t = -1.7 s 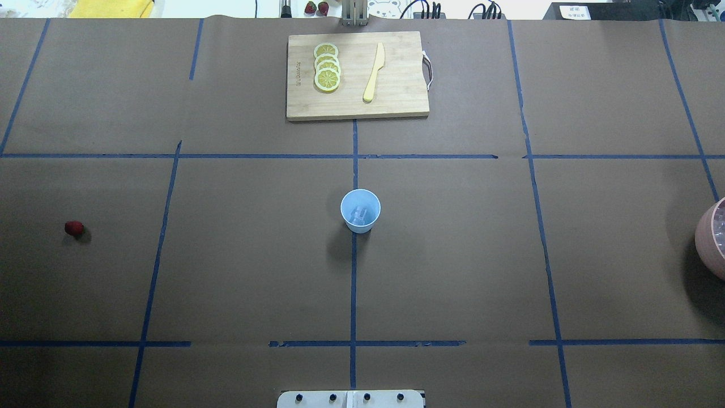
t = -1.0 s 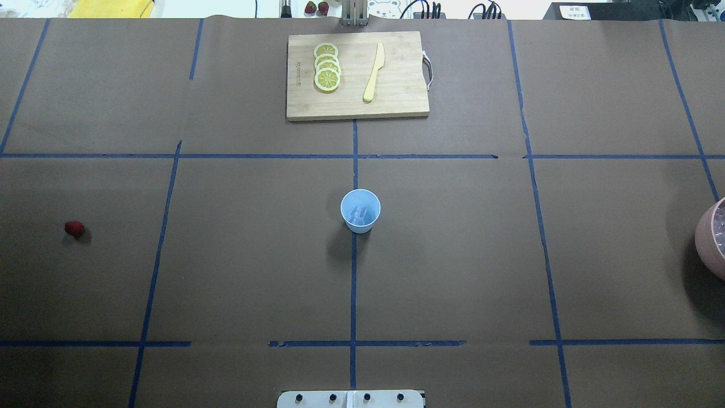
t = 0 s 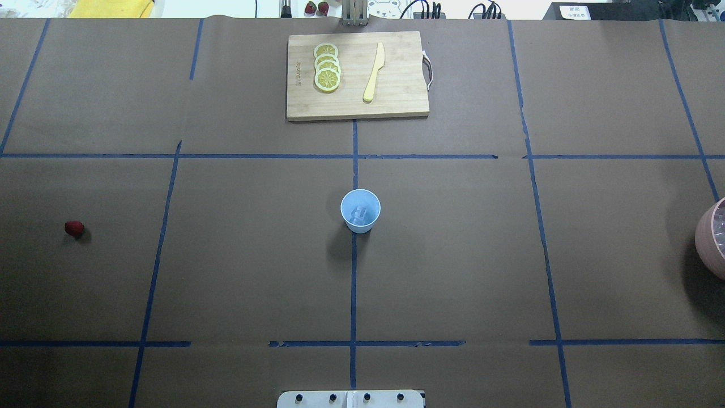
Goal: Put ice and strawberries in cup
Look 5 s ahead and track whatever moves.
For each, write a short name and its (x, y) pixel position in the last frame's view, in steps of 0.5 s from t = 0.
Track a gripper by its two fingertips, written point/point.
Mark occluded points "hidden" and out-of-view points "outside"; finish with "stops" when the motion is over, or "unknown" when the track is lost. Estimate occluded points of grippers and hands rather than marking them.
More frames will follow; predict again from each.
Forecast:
clear ice cube: hidden hidden hidden (596, 143) (466, 155) (402, 179) (365, 196) (360, 202) (358, 209) (359, 213) (359, 215)
robot's right gripper: outside outside (706, 150)/(716, 145) (560, 133)/(571, 130) (442, 156)/(453, 154) (376, 182)/(388, 181) (352, 202)/(363, 201) (350, 207)/(361, 205) (353, 207)/(364, 205) (346, 207)/(370, 203) (341, 204)/(374, 199)

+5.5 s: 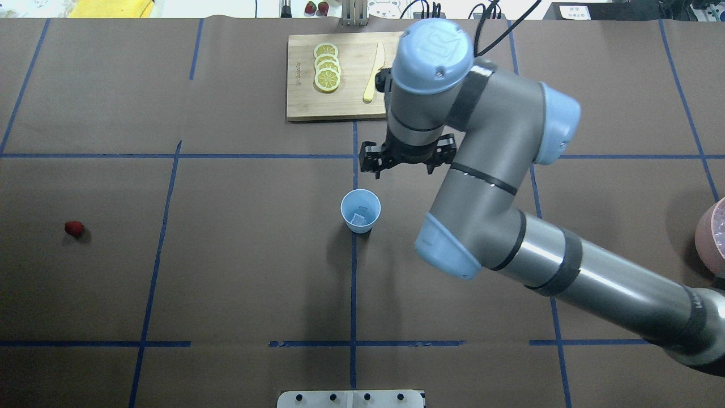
red strawberry: (75, 229) (75, 229) (75, 229) (75, 229) (75, 229) (75, 229) (75, 229) (75, 229) (75, 229) (73, 225) (86, 209)
robot's left gripper: outside outside outside/(34, 196) (43, 216)/(86, 211) (53, 223)/(94, 219) (53, 224)/(94, 220) (56, 225)/(94, 221) (59, 225)/(94, 221) (62, 225)/(91, 222) (72, 226)/(85, 224) (70, 211)/(84, 208)
robot's right gripper: (384, 170)/(432, 165) (484, 112)/(532, 107) (581, 96)/(627, 86) (620, 96)/(665, 85) stops

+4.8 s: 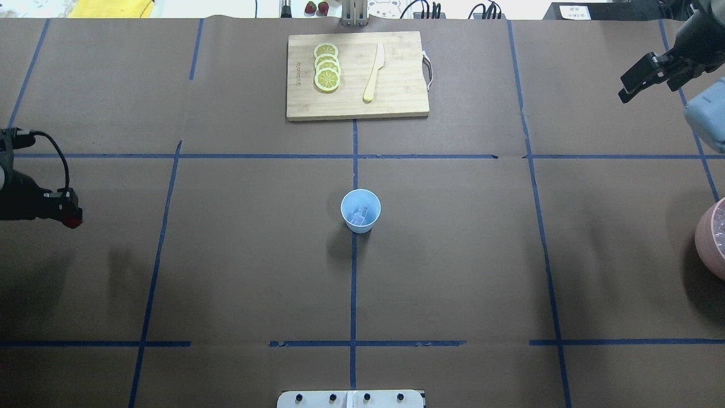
red strawberry: (71, 221) (117, 182) (199, 182) (285, 186) (345, 186) (352, 191) (359, 203) (364, 216) stops
robot's left gripper: (69, 218)/(82, 215) (105, 182)/(120, 179) (194, 170)/(210, 167) (286, 182)/(301, 178) (337, 183)/(351, 179) (347, 193)/(361, 189) (351, 201)/(365, 196) (337, 203)/(378, 190) (307, 178)/(353, 167) (190, 139)/(239, 137) (59, 111)/(110, 117)
robot's right gripper: (623, 99)/(668, 88) (625, 101)/(670, 90) (635, 103)/(680, 93) (641, 105)/(687, 95) (642, 105)/(687, 95) (642, 105)/(687, 95) (642, 105)/(688, 96) (642, 105)/(688, 95) (662, 100)/(708, 90) outside outside

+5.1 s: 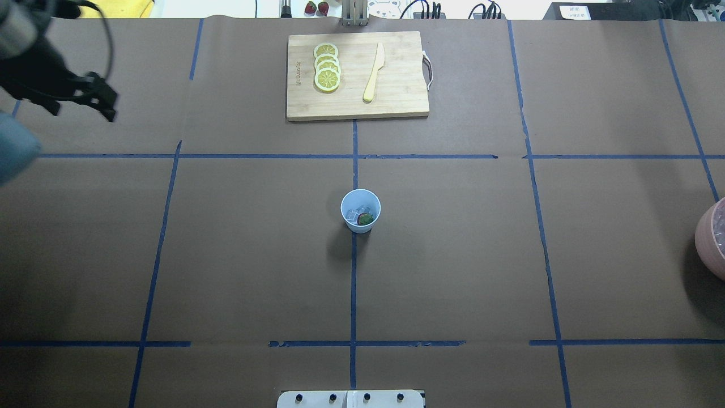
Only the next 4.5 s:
robot's left gripper: (21, 106)/(71, 113) outside outside outside outside stops

